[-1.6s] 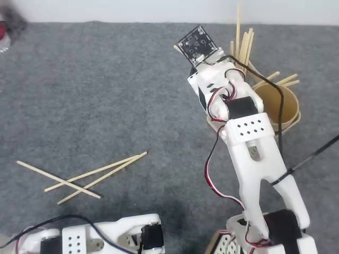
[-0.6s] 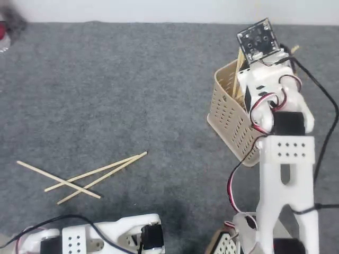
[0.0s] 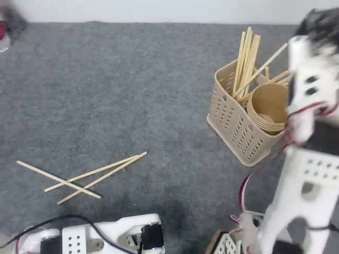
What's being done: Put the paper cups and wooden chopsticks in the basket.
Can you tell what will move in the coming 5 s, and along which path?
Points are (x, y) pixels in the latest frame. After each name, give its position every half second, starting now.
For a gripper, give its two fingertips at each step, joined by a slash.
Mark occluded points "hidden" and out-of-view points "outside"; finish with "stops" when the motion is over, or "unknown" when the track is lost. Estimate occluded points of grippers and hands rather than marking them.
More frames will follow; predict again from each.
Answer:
wooden chopstick: (259, 72) (258, 77) (257, 81) (256, 86) stops
wooden chopstick: (59, 180) (59, 180) (59, 180) (59, 180) (59, 180) (59, 180) (59, 180) (59, 179) (61, 174) (63, 169) (73, 85)
left gripper: outside outside outside outside outside (26, 191)/(46, 190) (35, 181)/(47, 175) (44, 172)/(54, 163) (50, 163)/(58, 157) (56, 154)/(62, 152) (70, 71)/(75, 70)
right gripper: (299, 29)/(318, 12) (302, 32)/(320, 20) (305, 34)/(321, 28) (307, 37)/(323, 36) (271, 87)/(282, 85) (240, 131)/(247, 128) (229, 148)/(235, 146) (222, 151)/(227, 149) (224, 152)/(229, 150) (226, 154)/(232, 152) (228, 153)/(233, 151)

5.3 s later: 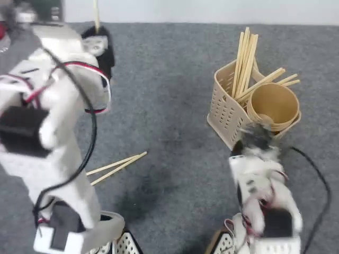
wooden chopstick: (99, 42) (192, 21) (226, 42) (227, 55) (235, 66) stops
wooden chopstick: (92, 173) (92, 173) (92, 173) (92, 173) (92, 173) (92, 173) (92, 173) (92, 173) (92, 173) (93, 173) (101, 162)
left gripper: (94, 28)/(103, 26) (185, 0)/(193, 1) (222, 24)/(229, 24) (221, 49)/(252, 54) (147, 60)/(179, 60) (80, 128)/(94, 140) (109, 148)/(122, 166) (115, 156)/(130, 174) (120, 158)/(135, 178) (121, 158)/(129, 170) (129, 146)/(133, 150)
right gripper: (238, 142)/(244, 140) (289, 144)/(295, 143) (293, 141)/(299, 140) (293, 141)/(299, 140) (292, 141)/(298, 140) (286, 142)/(292, 141) (282, 141)/(288, 140) stops

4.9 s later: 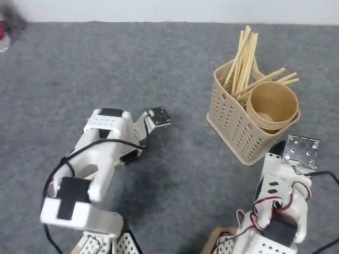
wooden chopstick: (94, 174) (129, 117) (163, 61) (237, 63) (236, 105) stops
wooden chopstick: (97, 175) (96, 175) (95, 176) (95, 176) (95, 176) (95, 176) (96, 176) (96, 176) (96, 176) (101, 172) (114, 139)
left gripper: (122, 158)/(125, 162) (158, 99)/(164, 102) (195, 40)/(203, 42) (236, 31)/(247, 31) (231, 47)/(262, 62) (157, 102)/(174, 115) (115, 138)/(125, 151) (121, 142)/(132, 155) (124, 147)/(135, 162) (129, 156)/(136, 168) (142, 130)/(145, 135)

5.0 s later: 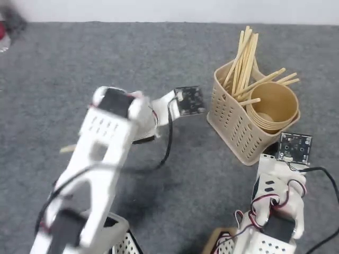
beige perforated basket: (252, 112) (252, 112) (252, 112) (252, 112) (252, 112) (251, 112) (246, 112) (240, 113) (203, 110) (177, 104) (179, 105)
stack of brown paper cups: (272, 106) (272, 106) (272, 106) (272, 106) (272, 106) (272, 107) (268, 110) (264, 113) (226, 100) (194, 87) (194, 92)
wooden chopstick: (256, 86) (256, 86) (256, 86) (256, 86) (256, 86) (255, 87) (251, 89) (246, 91) (204, 85) (169, 74) (168, 75)
wooden chopstick: (235, 66) (235, 66) (235, 66) (236, 67) (236, 67) (236, 68) (232, 69) (228, 71) (186, 69) (155, 63) (162, 70)
wooden chopstick: (236, 105) (236, 105) (236, 105) (236, 105) (236, 105) (234, 104) (228, 101) (222, 97) (188, 82) (158, 77) (163, 99)
wooden chopstick: (114, 139) (173, 79) (225, 60) (235, 68) (229, 72) (226, 73) (220, 74) (214, 75) (172, 71) (139, 71) (158, 68)
left gripper: (142, 130)/(145, 135) (191, 52)/(199, 55) (234, 26)/(243, 28) (248, 41)/(269, 53) (231, 54)/(256, 63) (211, 63)/(229, 62) (209, 73)/(222, 73) (208, 83)/(215, 84) (165, 80)/(172, 83) (137, 78)/(144, 81) (146, 66)/(183, 74)
right gripper: (276, 143)/(282, 142) (276, 143)/(282, 142) (276, 143)/(282, 142) (276, 143)/(282, 142) (276, 143)/(282, 142) (276, 143)/(282, 142) (276, 143)/(282, 142) (276, 143)/(282, 142) (276, 143)/(282, 142) (276, 143)/(282, 142) (269, 143)/(275, 141)

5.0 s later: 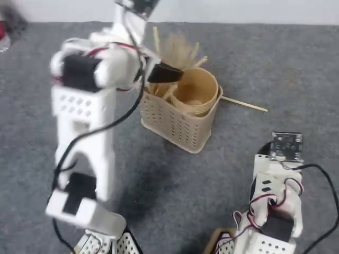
wooden chopstick: (168, 75) (164, 74) (159, 73) stops
wooden chopstick: (162, 70) (157, 69) (153, 69) stops
wooden chopstick: (158, 68) (153, 71) (148, 75) stops
wooden chopstick: (228, 99) (228, 99) (228, 99) (228, 99) (228, 97) (242, 78) (258, 56) (241, 53) (147, 43) (158, 54) (168, 65)
left gripper: (146, 66)/(183, 74) (105, 88)/(144, 91) (64, 109)/(104, 108) (64, 137)/(103, 133) (67, 143)/(107, 138) (70, 142)/(109, 139) (73, 142)/(112, 140) (73, 142)/(112, 140) (81, 141)/(120, 141) stops
right gripper: (269, 143)/(275, 141) (272, 128)/(280, 120) (275, 113)/(284, 99) (259, 113)/(267, 98) (256, 107)/(258, 100) (270, 97)/(272, 93) (288, 88)/(291, 84) (237, 61)/(247, 58) (149, 55)/(157, 51) (149, 56)/(160, 50) (148, 57)/(163, 49)

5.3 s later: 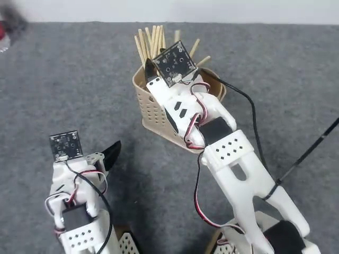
beige perforated basket: (178, 106) (177, 107) (177, 107) (177, 107) (177, 107) (178, 110) (181, 127) (201, 121) (204, 113) (202, 105) (200, 101)
stack of brown paper cups: (197, 94) (196, 94) (196, 94) (196, 94) (196, 94) (197, 97) (203, 115) (224, 100) (227, 90) (224, 84) (223, 80)
wooden chopstick: (158, 73) (158, 73) (158, 73) (158, 73) (158, 73) (156, 81) (147, 118) (167, 112) (172, 99) (171, 87) (171, 80)
wooden chopstick: (153, 69) (153, 69) (153, 69) (153, 69) (153, 69) (151, 77) (143, 116) (163, 111) (168, 98) (167, 86) (166, 78)
wooden chopstick: hidden (165, 103) (165, 103) (165, 103) (165, 103) (167, 109) (180, 140) (200, 129) (202, 116) (199, 106) (197, 100)
wooden chopstick: (149, 75) (148, 76) (148, 76) (148, 76) (148, 76) (146, 83) (140, 121) (164, 122) (168, 112) (164, 101) (163, 94)
wooden chopstick: (175, 71) (171, 73) (171, 73) (171, 73) (171, 73) (171, 79) (169, 107) (192, 99) (198, 89) (198, 80) (198, 75)
right gripper: (148, 58)/(164, 48) (179, 40)/(197, 30) (202, 89)/(221, 77) (197, 95)/(217, 85) (212, 95)/(233, 88) (210, 102)/(227, 96) (218, 114)/(226, 110) (238, 104)/(244, 101) (241, 96)/(248, 94) (238, 89)/(246, 88) (237, 86)/(245, 85)

